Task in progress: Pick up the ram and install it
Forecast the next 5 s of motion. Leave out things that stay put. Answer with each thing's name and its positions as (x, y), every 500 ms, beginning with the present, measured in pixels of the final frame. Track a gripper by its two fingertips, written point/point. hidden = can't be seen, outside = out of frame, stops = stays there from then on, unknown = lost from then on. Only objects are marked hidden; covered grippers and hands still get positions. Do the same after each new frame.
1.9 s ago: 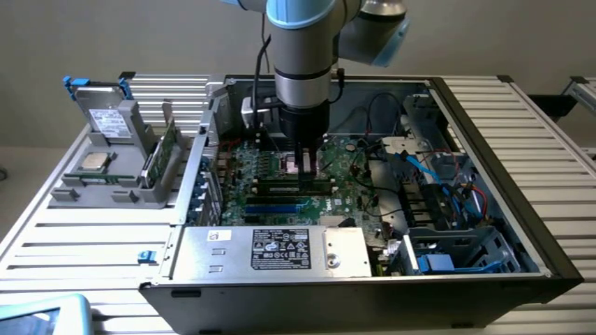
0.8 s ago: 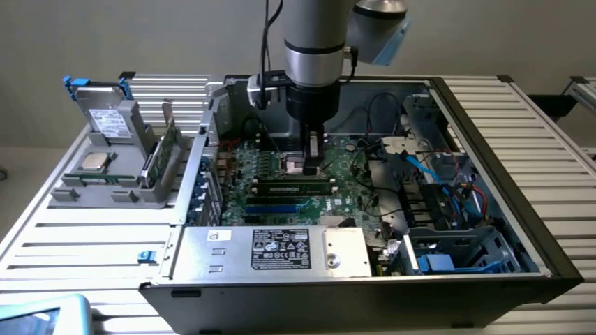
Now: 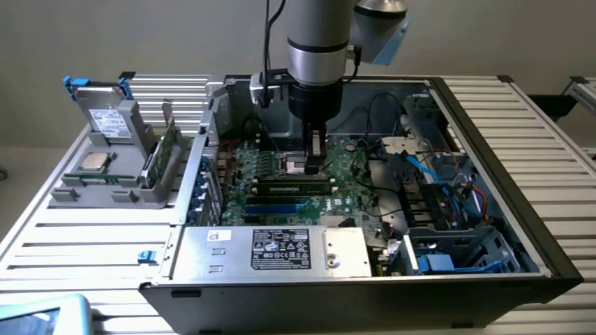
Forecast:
gripper: (310, 167)/(311, 171) (310, 167)/(311, 171) (311, 169)/(311, 169) (311, 169)/(311, 169) (316, 171)/(316, 171) (315, 175)/(315, 175) (317, 178)/(317, 179) stops

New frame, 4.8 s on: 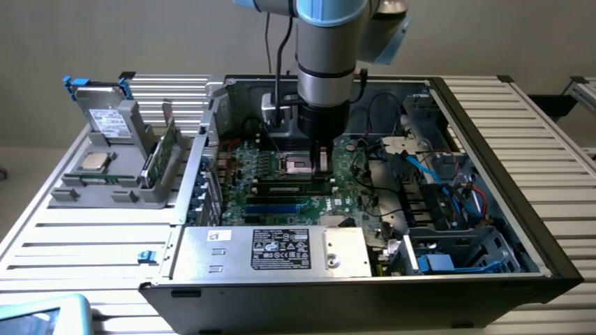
gripper: (317, 181)/(317, 181) (317, 182)/(317, 182) (317, 182)/(317, 182) (316, 179)/(316, 180) (306, 178)/(306, 178) (295, 178)/(295, 179) (290, 179)/(290, 179) stops

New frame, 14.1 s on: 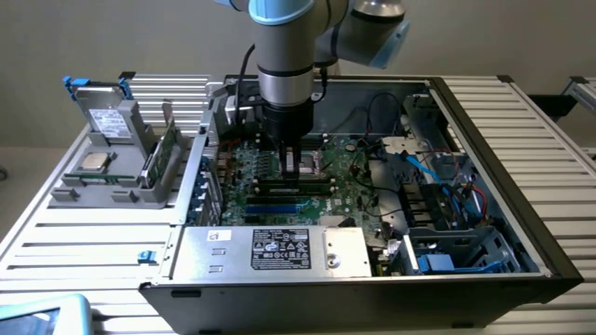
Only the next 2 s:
gripper: (291, 184)/(291, 184) (291, 184)/(291, 184) (292, 176)/(292, 176) (295, 169)/(295, 170) (295, 168)/(295, 168)

